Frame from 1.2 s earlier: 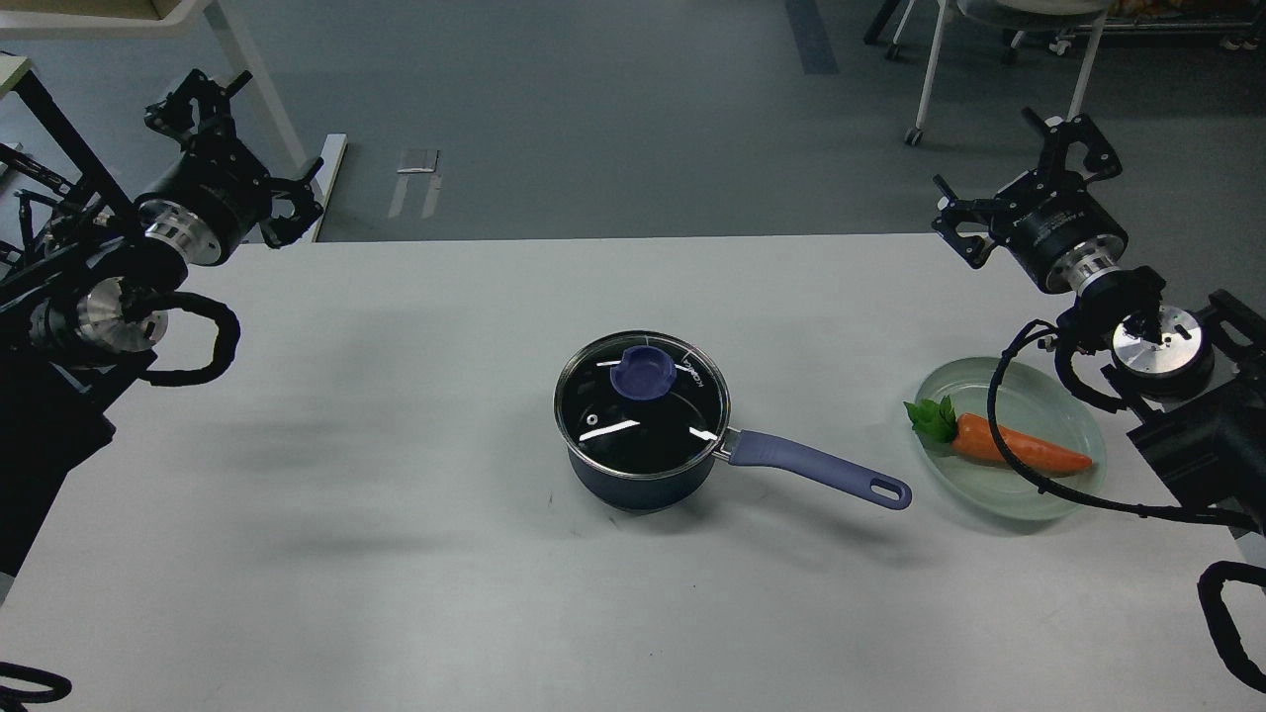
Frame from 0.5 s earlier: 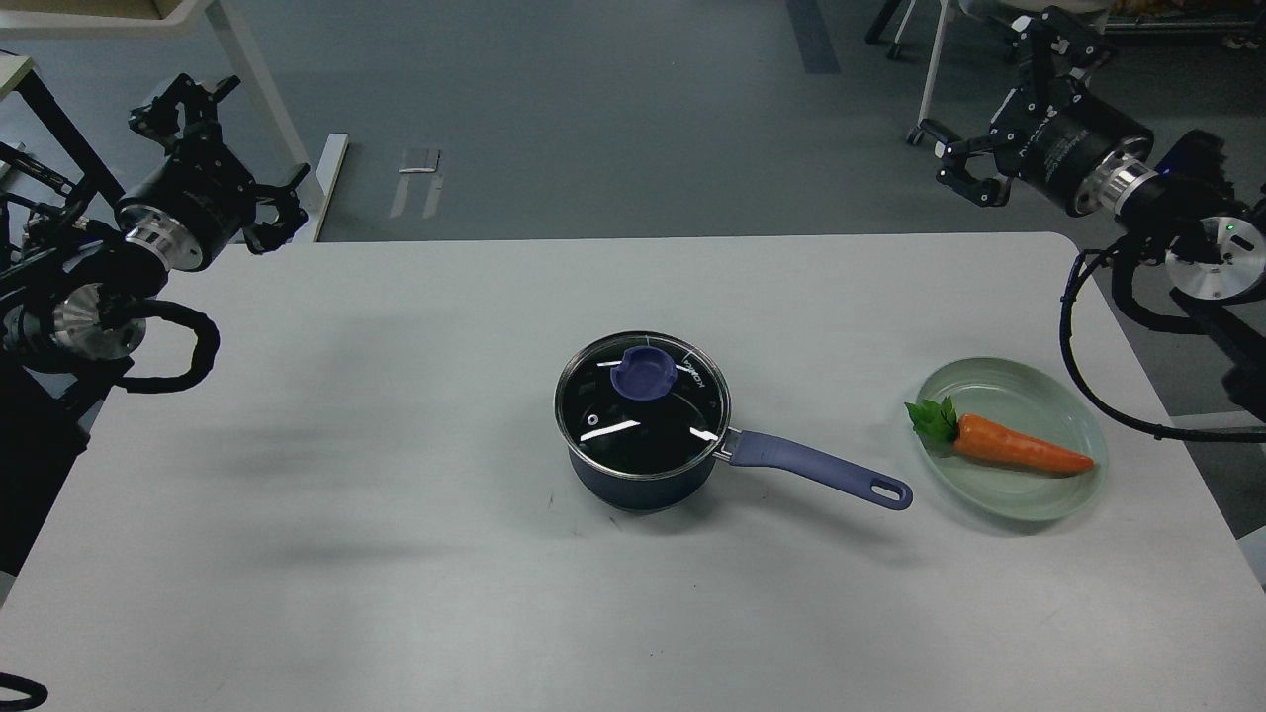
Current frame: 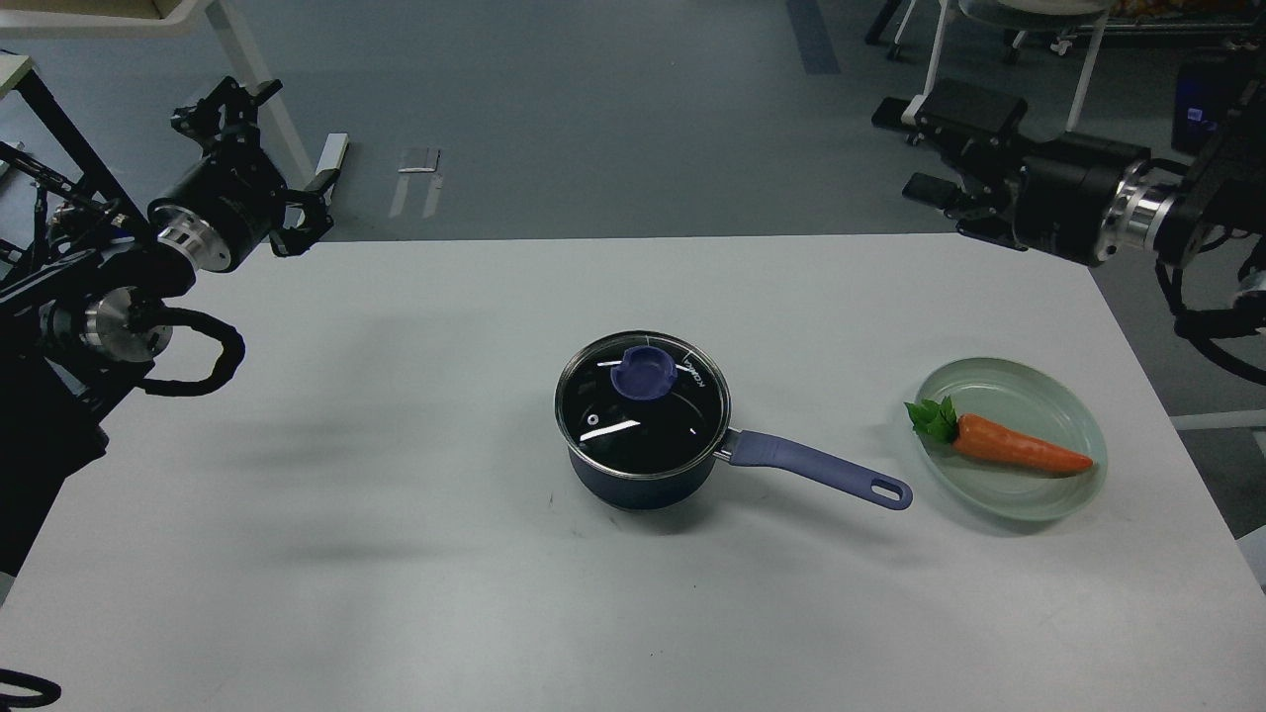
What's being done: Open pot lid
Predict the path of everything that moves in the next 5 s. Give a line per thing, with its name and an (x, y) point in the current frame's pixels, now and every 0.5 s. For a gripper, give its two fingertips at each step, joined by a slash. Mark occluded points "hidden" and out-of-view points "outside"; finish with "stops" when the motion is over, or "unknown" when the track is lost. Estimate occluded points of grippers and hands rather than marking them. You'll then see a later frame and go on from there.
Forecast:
robot's left gripper: (269, 81)/(325, 162) (278, 71)/(329, 154) (277, 43)/(329, 129) (282, 46)/(333, 132) (288, 37)/(336, 124) (361, 43)/(391, 133) (440, 67)/(447, 151) (666, 182)/(615, 182) (685, 397)/(650, 325) (698, 390)/(661, 322) (687, 397)/(650, 331)
robot's right gripper: (886, 107)/(911, 177) (795, 361)/(857, 324) (807, 528)/(840, 452) (808, 504)/(832, 446) (818, 491)/(833, 458) (830, 493)/(839, 473) stops

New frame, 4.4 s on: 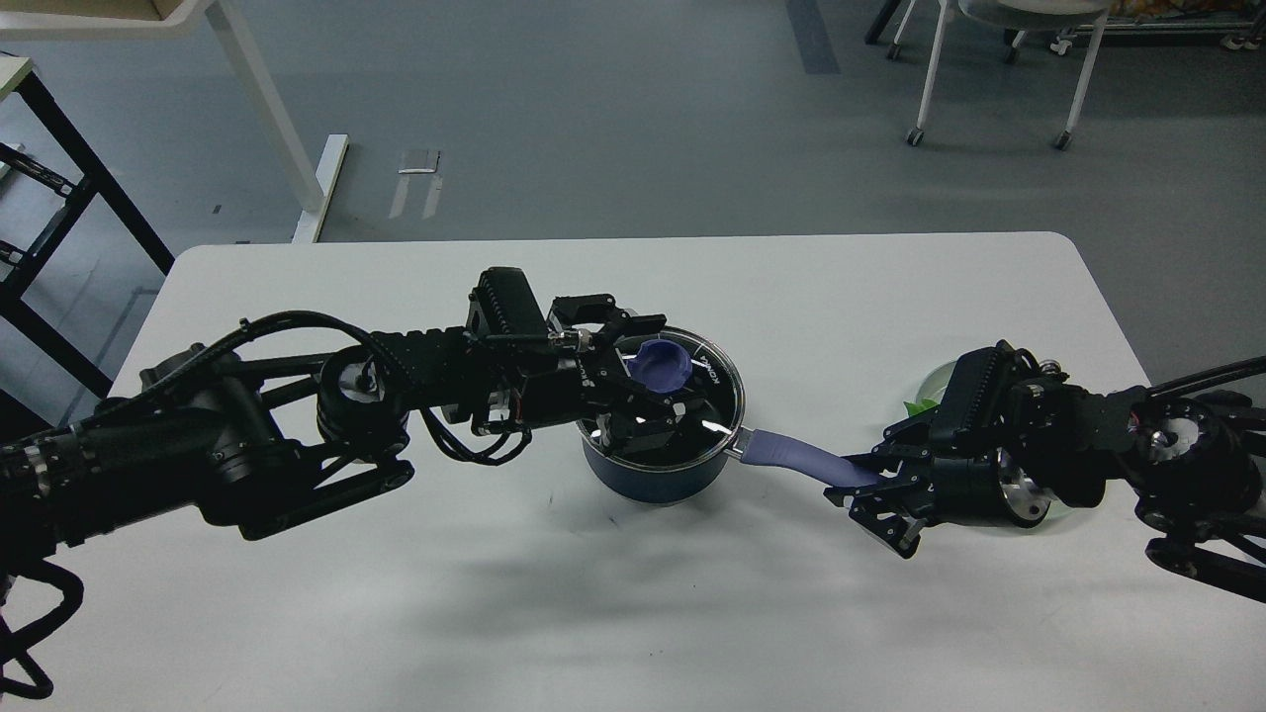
glass lid with blue knob: (659, 398) (659, 398) (659, 398) (566, 410) (451, 426) (361, 442) (344, 459) stops
robot's left gripper: (700, 394)/(664, 325) (685, 395)/(648, 330) (681, 393)/(654, 344) (679, 368)/(658, 334) (479, 315)/(454, 285) (357, 432)/(332, 402) (352, 455)/(312, 408) (356, 378)/(299, 334) (309, 128)/(253, 153) (302, 22)/(304, 102) (271, 40)/(315, 121)
robot's right gripper: (839, 491)/(845, 478) (837, 488)/(843, 475) (837, 487)/(843, 474) (840, 485)/(846, 473) (841, 485)/(847, 473) (839, 483)/(845, 470) (838, 485)/(846, 469) (833, 510)/(864, 444) (807, 288)/(866, 241) outside outside/(953, 52)

